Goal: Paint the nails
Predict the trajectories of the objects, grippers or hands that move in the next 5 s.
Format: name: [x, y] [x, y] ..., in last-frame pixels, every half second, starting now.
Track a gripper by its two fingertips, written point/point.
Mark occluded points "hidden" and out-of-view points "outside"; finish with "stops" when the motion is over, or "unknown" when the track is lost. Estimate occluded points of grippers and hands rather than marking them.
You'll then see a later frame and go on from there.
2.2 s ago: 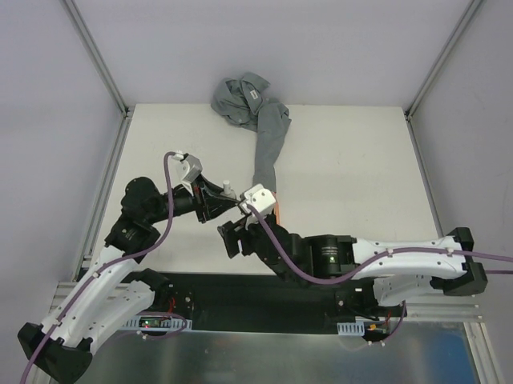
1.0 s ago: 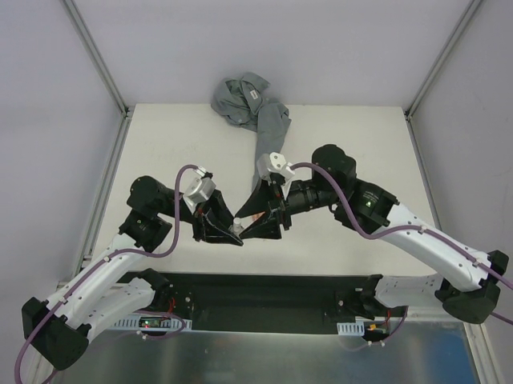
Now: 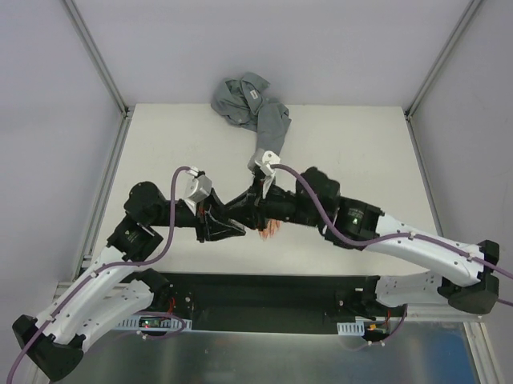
small nail polish bottle with white cap: [234, 221] [231, 212] [236, 210] [237, 223] [237, 228] [237, 231] [233, 226] hidden [237, 215] [234, 227] [235, 233]
robot's left gripper: [246, 220]/[246, 226] [241, 215]/[243, 220] [245, 208]/[246, 213] [247, 230]/[245, 237] [246, 235]/[243, 241] [246, 236]/[243, 242] [243, 219]/[243, 225] [242, 210]/[243, 216] [247, 221]/[245, 227] [245, 237]/[242, 243] [244, 240]/[241, 247]
robot's right gripper: [223, 213]/[225, 209] [231, 205]/[236, 205] [233, 221]/[256, 200] [242, 232]/[243, 211] [236, 230]/[234, 216] [230, 229]/[229, 224] [220, 216]/[222, 211] [225, 206]/[242, 199] [229, 235]/[240, 208] [236, 239]/[234, 220] [228, 232]/[228, 229]

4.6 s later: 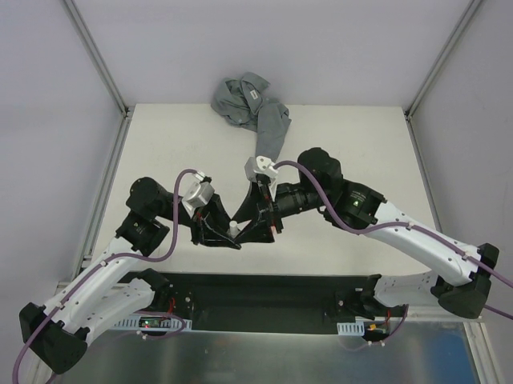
small nail polish bottle with white cap: [233, 230] [235, 234] [235, 216] [235, 209] [236, 221] [237, 225] [235, 211] [234, 195] [241, 218] hidden hidden
robot's left gripper: [245, 238]/[242, 245] [244, 240]/[241, 246] [244, 217]/[244, 223] [245, 209]/[245, 215] [247, 228]/[245, 235] [246, 232]/[244, 238] [242, 207]/[243, 213] [242, 199]/[243, 203] [251, 229]/[248, 235] [250, 234]/[247, 240] [245, 213]/[245, 218]
robot's right gripper: [234, 240]/[231, 223] [228, 231]/[228, 229] [231, 211]/[233, 209] [234, 217]/[258, 197] [240, 221]/[243, 204] [230, 223]/[230, 222] [231, 202]/[234, 200] [232, 216]/[251, 196] [247, 220]/[252, 202] [234, 225]/[234, 221] [232, 208]/[235, 204]

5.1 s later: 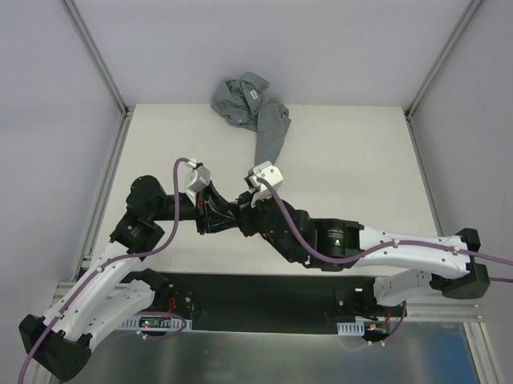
small nail polish bottle with white cap: hidden [239, 211] [246, 232] [245, 233] [245, 233] hidden hidden [248, 230] [245, 227] [241, 214] hidden
robot's left gripper: [244, 210]/[244, 216] [247, 206]/[247, 211] [253, 237]/[250, 243] [252, 238]/[249, 244] [252, 237]/[249, 242] [244, 212]/[245, 217] [246, 203]/[247, 208] [254, 233]/[252, 238] [253, 234]/[251, 239] [245, 209]/[246, 214] [246, 204]/[247, 209]
robot's right gripper: [230, 204]/[235, 201] [246, 207]/[266, 188] [246, 228]/[248, 210] [240, 230]/[240, 220] [240, 227]/[240, 223] [235, 205]/[239, 204] [243, 205]/[265, 189] [249, 220]/[254, 207] [241, 223]/[241, 221] [237, 201]/[240, 200] [240, 203]/[252, 197]

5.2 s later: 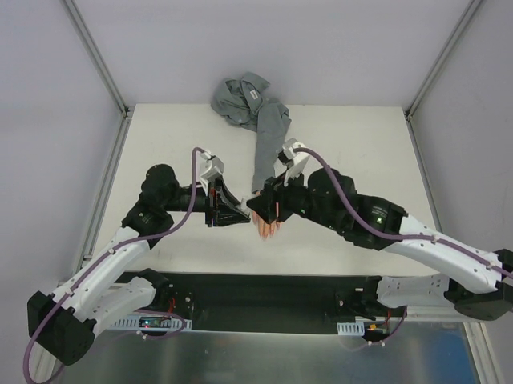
small nail polish bottle with white cap: [244, 206] [247, 224] [245, 225] [239, 214] [244, 219] [248, 232] [247, 236] hidden [248, 223] [247, 234] [245, 228]
robot's left gripper: [251, 212]/[251, 217] [253, 235]/[250, 241] [253, 233]/[251, 238] [248, 212]/[249, 216] [250, 211]/[251, 215] [254, 236]/[251, 242] [253, 239]/[250, 244] [245, 205]/[246, 210] [250, 210]/[250, 214] [254, 243]/[251, 249] [253, 236]/[251, 241]
robot's right gripper: [247, 202]/[260, 193] [246, 225]/[249, 214] [243, 223]/[244, 221] [240, 203]/[243, 202] [241, 209]/[256, 200] [248, 226]/[254, 209] [239, 229]/[240, 227] [238, 199]/[241, 197] [245, 207]/[266, 191] [248, 239]/[252, 221] [241, 232]/[242, 227]

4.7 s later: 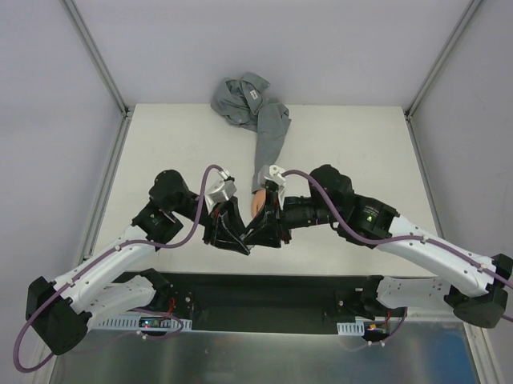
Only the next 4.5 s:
small nail polish bottle with white cap: [247, 240] [244, 222] [253, 212] [262, 204] hidden hidden hidden hidden hidden [327, 214]
robot's left gripper: [254, 245]/[250, 250] [250, 220]/[248, 226] [245, 202]/[246, 210] [234, 184]/[245, 208] [231, 185]/[245, 205] [232, 185]/[246, 205] [232, 185]/[246, 205] [232, 185]/[246, 205] [232, 185]/[245, 205] [228, 182]/[243, 203]
robot's right gripper: [244, 240]/[244, 231] [236, 217]/[238, 213] [236, 199]/[241, 197] [272, 189]/[277, 187] [332, 206]/[336, 207] [331, 206]/[335, 207] [329, 208]/[333, 209] [325, 207]/[334, 210] [325, 190]/[343, 195] [354, 191]/[387, 195]

